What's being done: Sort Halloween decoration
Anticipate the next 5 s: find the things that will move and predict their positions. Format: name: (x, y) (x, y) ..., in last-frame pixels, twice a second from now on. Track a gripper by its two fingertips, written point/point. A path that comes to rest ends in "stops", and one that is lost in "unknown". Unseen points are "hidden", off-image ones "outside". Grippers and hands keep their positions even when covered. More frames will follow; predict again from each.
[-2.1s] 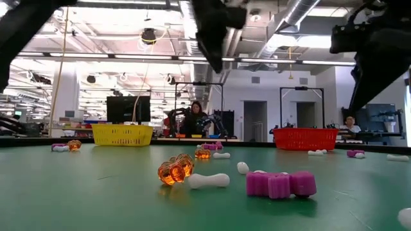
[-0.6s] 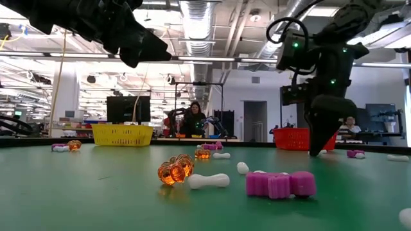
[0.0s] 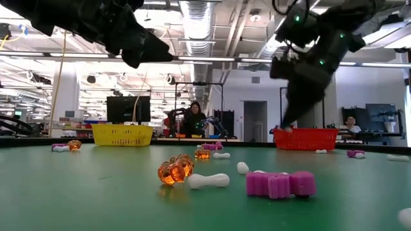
white toy bone: (284, 128) hidden hidden hidden (279, 152) (302, 158) stops
robot's left gripper: (172, 57)/(169, 50) (209, 63)/(210, 54) (234, 55)/(233, 44) (234, 52)/(234, 41) (232, 81)/(232, 79) (227, 133)/(227, 134) (228, 141)/(230, 142) (222, 156)/(223, 158) (220, 157)/(221, 159) (224, 147)/(224, 148) (88, 80)/(88, 80)
robot's right gripper: (280, 129)/(280, 129) (228, 43)/(228, 43) (228, 39)/(228, 40) (230, 44)/(230, 45) (238, 50)/(238, 51) (288, 69)/(288, 70) (297, 71)/(297, 72) stops

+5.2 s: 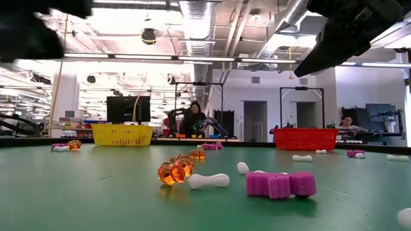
purple toy candy: (281, 185) (281, 185) (281, 185) (281, 185) (281, 185) (281, 185) (281, 185) (274, 184) (246, 181) (248, 179) (247, 170)
white toy bone: (209, 181) (209, 181) (209, 181) (209, 181) (209, 181) (209, 181) (209, 181) (205, 181) (191, 179) stops
robot's left gripper: (7, 62)/(7, 62) outside outside (116, 76)/(109, 68) (185, 88)/(170, 78) (246, 43)/(228, 30) (322, 99)/(311, 90) (300, 167)/(286, 175) (278, 211)/(264, 228) (287, 122)/(274, 122) (250, 188)/(229, 197)
robot's right gripper: (296, 74)/(296, 75) (292, 75)/(291, 76) (291, 73)/(291, 74) (292, 74)/(292, 75) (295, 85)/(295, 85) (291, 82)/(291, 83) (296, 71)/(295, 72) (328, 53)/(327, 54) stops

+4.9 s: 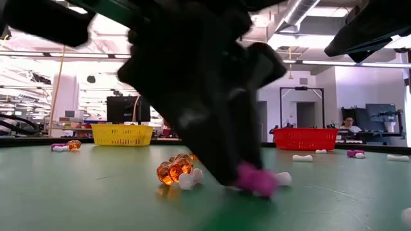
purple toy candy: (249, 178) (240, 140) (230, 101) (162, 93) hidden hidden hidden hidden hidden hidden hidden
robot's left gripper: (250, 172)/(230, 178) (253, 189)/(234, 198) (226, 113)/(224, 113) (164, 95)/(164, 95) (130, 115)/(131, 115) (125, 125)/(129, 126) (152, 96)/(156, 92) (157, 22)/(151, 13) (173, 41)/(167, 34) stops
robot's right gripper: (330, 51)/(329, 52) (329, 51)/(328, 53) (329, 51)/(328, 53) (333, 53)/(332, 54) (323, 59)/(322, 60) (320, 61)/(319, 62) (307, 63)/(307, 65) outside outside outside outside

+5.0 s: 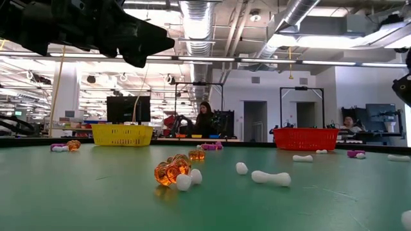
white toy bone: hidden hidden hidden (182, 115) (101, 157) (94, 162) (94, 162) (94, 162) (94, 162) (95, 163) (74, 143)
robot's left gripper: (173, 42)/(166, 35) (173, 42)/(166, 35) (173, 44)/(166, 37) (151, 95)/(152, 96) (127, 81)/(125, 78) (126, 81)/(123, 78) (126, 81)/(124, 78) (126, 81)/(123, 79) (124, 84)/(121, 82) stops
robot's right gripper: outside outside (403, 116)/(403, 116) (165, 64)/(165, 64) (88, 98)/(89, 99) (123, 133)/(121, 133) (82, 104)/(77, 103) (85, 137)/(75, 130) (102, 158)/(94, 153) (115, 175)/(113, 174) (89, 151)/(88, 151)

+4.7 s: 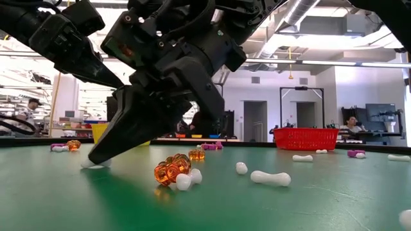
white toy bone: (96, 163) (59, 130) hidden hidden hidden hidden hidden hidden hidden hidden hidden
robot's left gripper: (124, 84)/(121, 82) (124, 84)/(121, 82) (126, 79)/(124, 76) (117, 51)/(112, 46) (106, 0)/outside outside (8, 95)/outside outside outside outside outside
robot's right gripper: (108, 171)/(107, 170) (69, 124)/(69, 124) outside outside (238, 44)/(237, 44) (280, 9)/(279, 10) (291, 6)/(289, 7) (290, 3)/(288, 4) stops

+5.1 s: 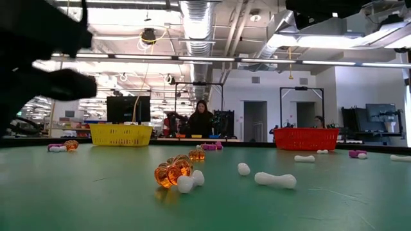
white toy bone: hidden (1, 157) (1, 157) (1, 157) (1, 157) (1, 157) (21, 158) (74, 159) (126, 160) (152, 159) (153, 159)
robot's left gripper: outside (59, 81)/(59, 81) (27, 125)/(20, 120) outside outside outside outside (36, 149)/(29, 149) (112, 129)/(87, 133) (154, 135)/(134, 140) (171, 158)/(152, 165)

